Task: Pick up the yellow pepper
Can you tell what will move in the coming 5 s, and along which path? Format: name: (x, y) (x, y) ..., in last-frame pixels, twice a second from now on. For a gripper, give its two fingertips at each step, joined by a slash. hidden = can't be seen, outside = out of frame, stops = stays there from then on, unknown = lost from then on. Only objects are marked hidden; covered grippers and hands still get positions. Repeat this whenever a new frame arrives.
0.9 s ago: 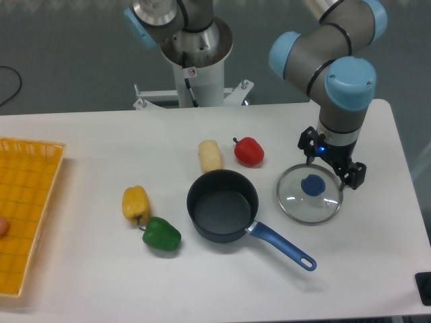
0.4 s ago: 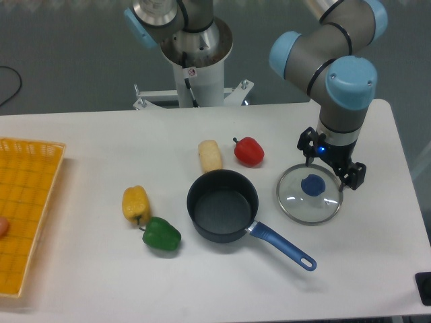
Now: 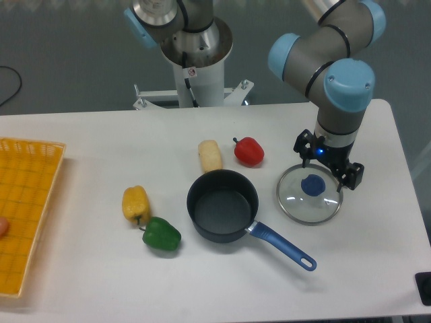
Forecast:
yellow bell pepper: (136, 204) (136, 204) (136, 204) (136, 204) (136, 204) (136, 204) (136, 204) (136, 204) (137, 204) (140, 204) (163, 197)
gripper: (337, 190)/(305, 168) (336, 193)/(301, 174) (327, 198)/(288, 186) (261, 208)/(220, 203) (195, 208)/(155, 207) (167, 204)/(131, 204) (151, 207)/(117, 206) (152, 208)/(118, 207) (155, 211)/(126, 210) (149, 212)/(130, 211) (159, 209)/(139, 204)

